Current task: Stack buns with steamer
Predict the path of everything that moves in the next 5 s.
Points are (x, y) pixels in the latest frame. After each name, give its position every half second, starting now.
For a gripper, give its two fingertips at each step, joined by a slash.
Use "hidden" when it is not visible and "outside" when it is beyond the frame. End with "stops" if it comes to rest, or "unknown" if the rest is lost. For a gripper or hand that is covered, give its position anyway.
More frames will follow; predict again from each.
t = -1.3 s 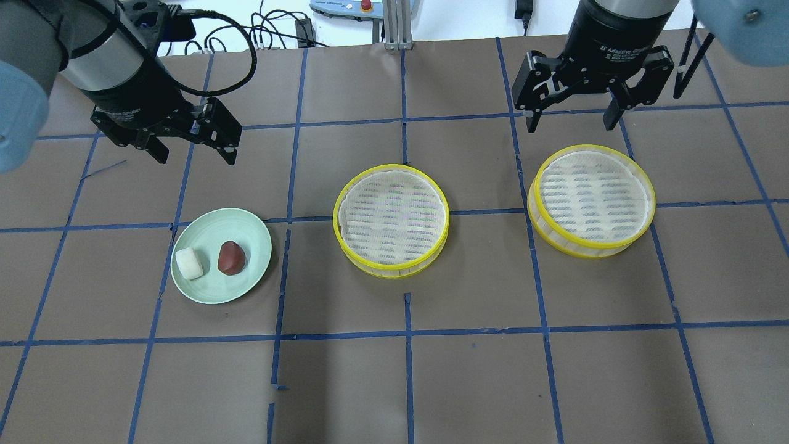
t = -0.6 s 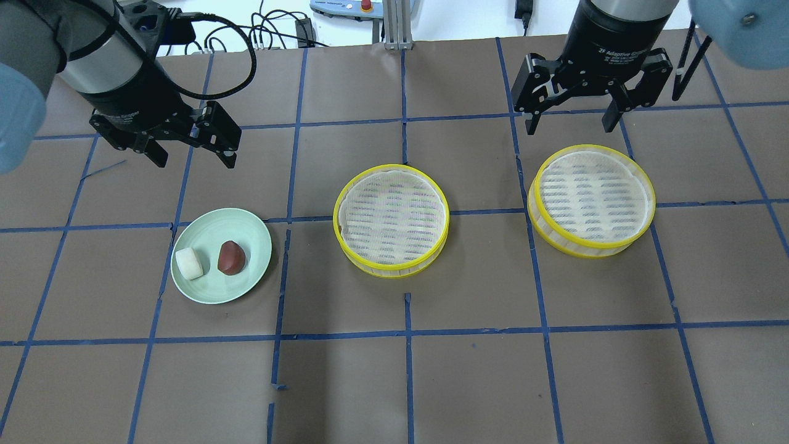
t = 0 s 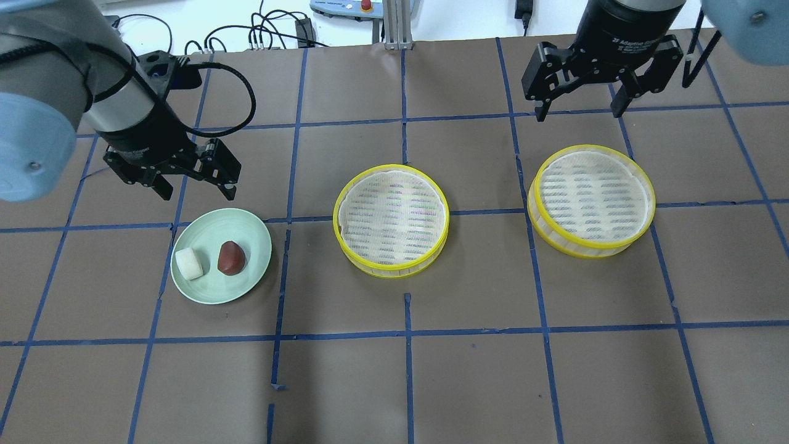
white bun: (189, 264) (189, 264) (189, 264) (189, 261) (190, 254) (235, 236) (323, 210) (364, 217) (370, 218) hidden hidden
yellow-rimmed steamer basket: (592, 200) (592, 200) (592, 200) (591, 200) (588, 200) (586, 205) (584, 212) (565, 192) (505, 177) (457, 187) (409, 197)
robot's left gripper: (176, 207)/(232, 206) (158, 225)/(204, 226) (160, 237)/(202, 239) (178, 255)/(206, 256) (192, 253)/(195, 253) (214, 217)/(217, 217) (321, 202)/(324, 201) (358, 212)/(369, 206) (322, 199)/(364, 186) (233, 205)/(277, 200) (198, 242)/(242, 238)
robot's right gripper: (560, 107)/(631, 104) (640, 124)/(699, 121) (639, 183)/(688, 180) (625, 208)/(671, 206) (626, 211)/(664, 209) (639, 212)/(645, 212) (642, 206)/(646, 206) (628, 185)/(632, 186) (562, 184)/(567, 185) (482, 196)/(487, 197) (450, 206)/(454, 207)

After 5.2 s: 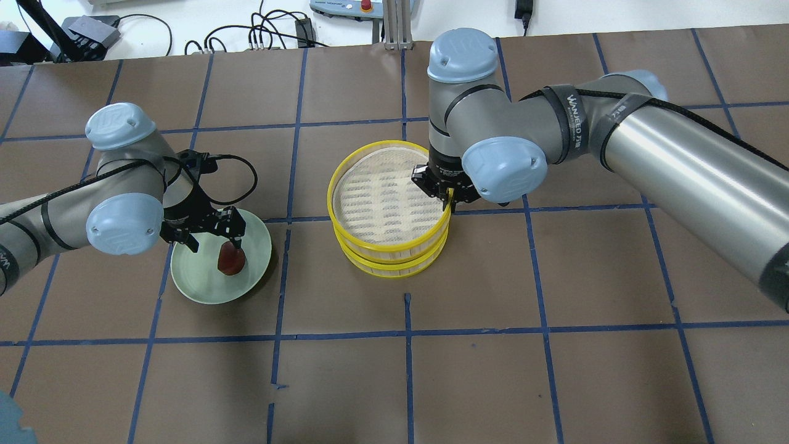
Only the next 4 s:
dark red-brown bun: (231, 258) (234, 232) (238, 207) (241, 181) (317, 166) (356, 178) (357, 188) (346, 194) (348, 194)
robot's left gripper: (201, 250)/(242, 246) (227, 259)/(239, 258) (225, 237)/(229, 236) (235, 183)/(239, 182) (319, 156)/(322, 155) (369, 173)/(374, 170) (355, 179)/(388, 165) (319, 156)/(354, 147) (211, 143)/(263, 136)
robot's right gripper: (449, 208)/(453, 209) (447, 211)/(452, 212) (445, 214)/(451, 215) (435, 203)/(473, 208) (489, 177)/(542, 184) (531, 171)/(597, 175) (541, 169)/(610, 167) (538, 162)/(613, 156) (535, 151)/(609, 145)

